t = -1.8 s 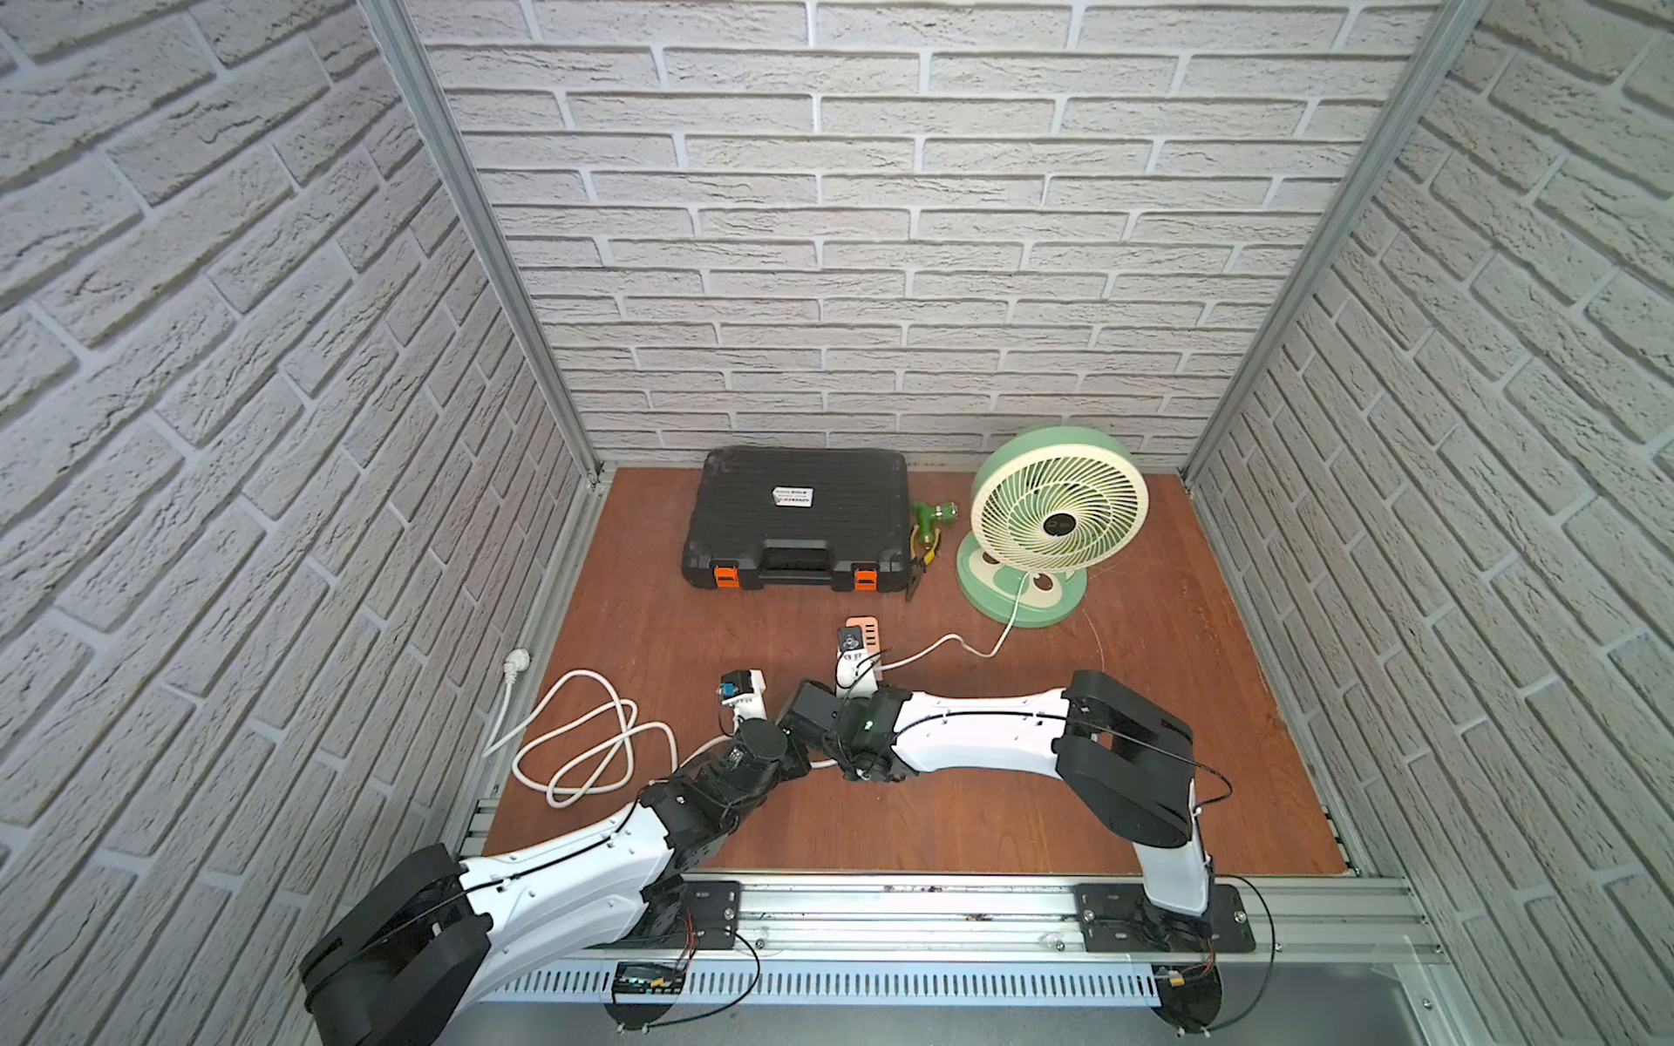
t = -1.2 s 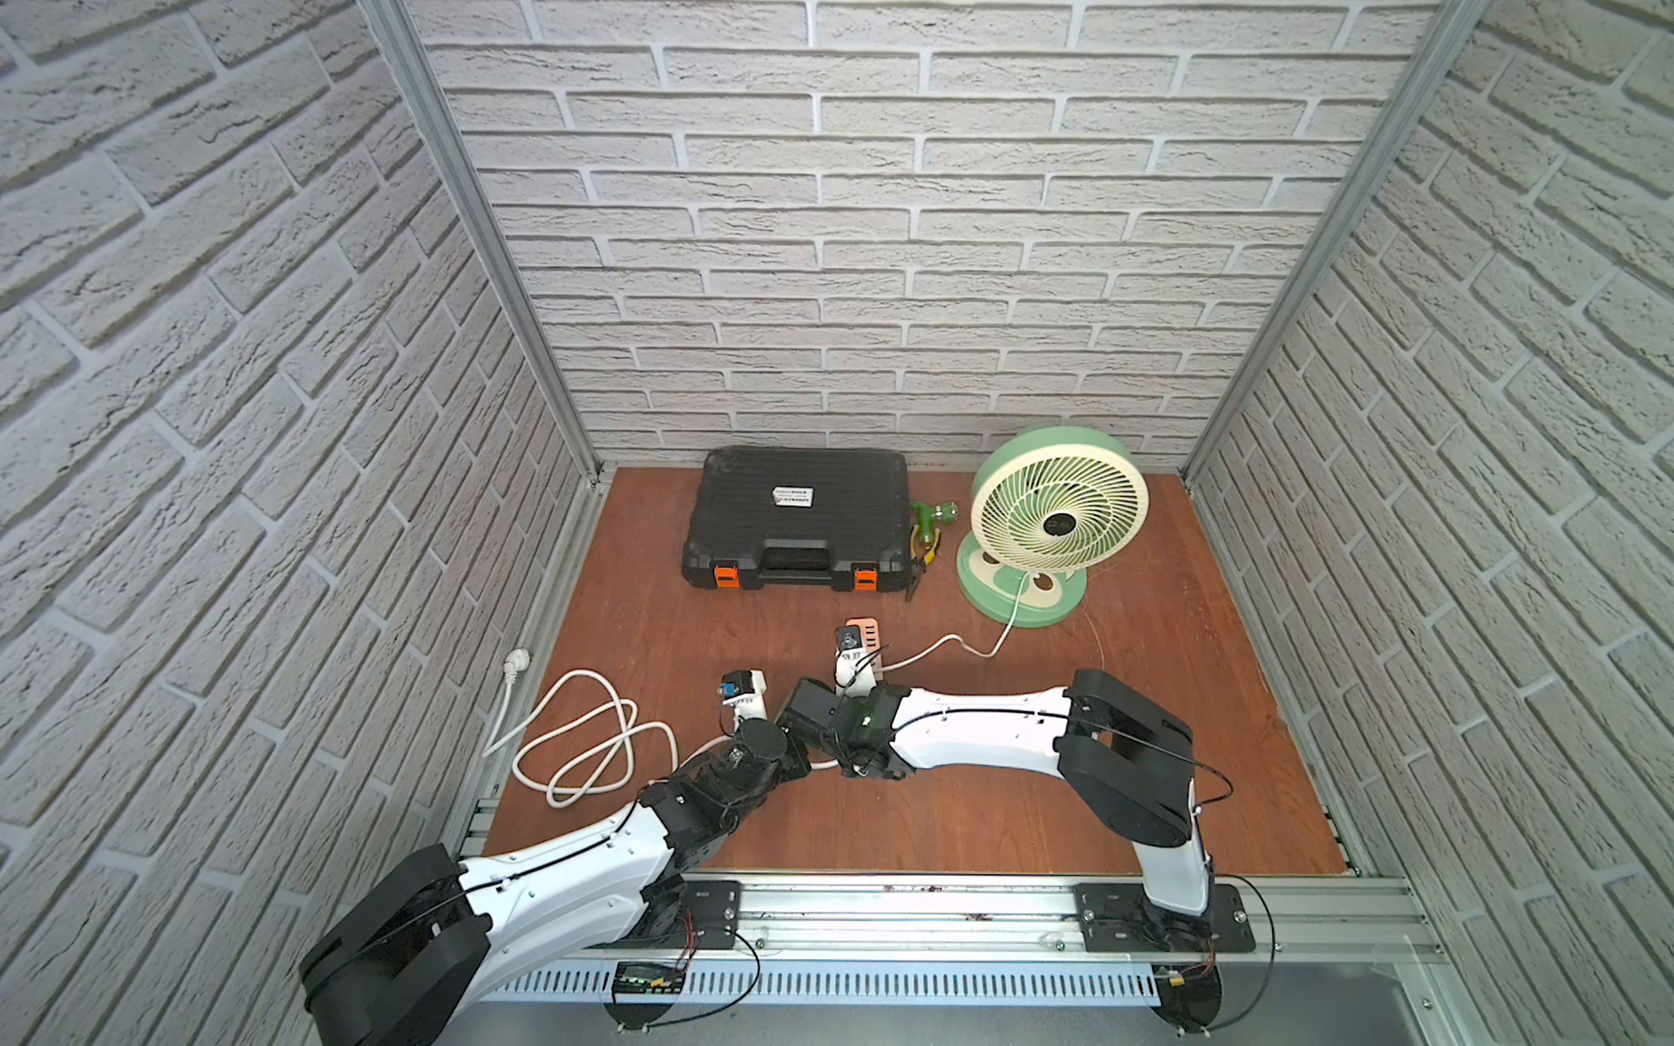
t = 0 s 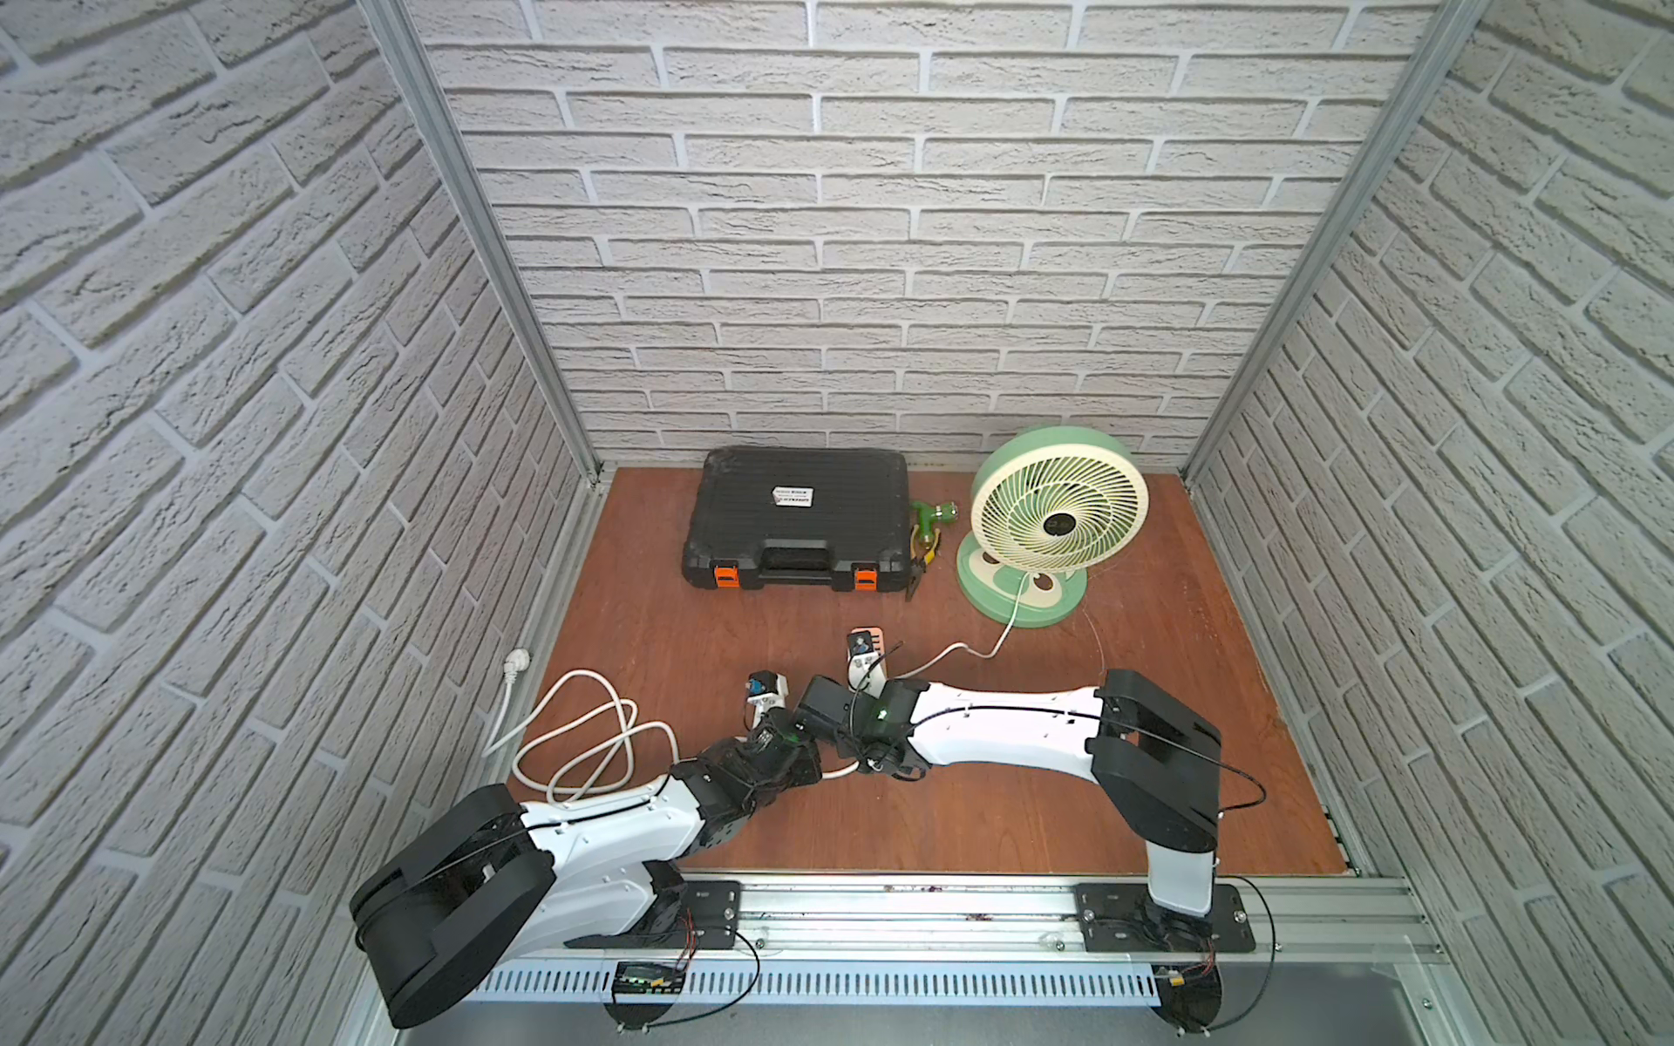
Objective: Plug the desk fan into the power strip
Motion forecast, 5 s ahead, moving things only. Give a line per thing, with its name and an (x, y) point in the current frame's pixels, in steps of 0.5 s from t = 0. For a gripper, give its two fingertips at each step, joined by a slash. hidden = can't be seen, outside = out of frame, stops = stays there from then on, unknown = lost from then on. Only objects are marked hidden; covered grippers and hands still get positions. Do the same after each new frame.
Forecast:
robot's left gripper: (810, 741)/(812, 740) (820, 726)/(821, 725) (822, 716)/(823, 715) (820, 696)/(829, 694) (767, 637)/(830, 625) (621, 637)/(681, 604) (629, 632)/(690, 614) (661, 619)/(724, 618) (649, 609)/(709, 604) stops
robot's right gripper: (860, 712)/(883, 708) (860, 715)/(899, 707) (873, 731)/(914, 718) (985, 692)/(1038, 683) (1061, 660)/(1140, 665) (1173, 651)/(1245, 689) (1133, 622)/(1198, 648) (1083, 602)/(1145, 610) stops

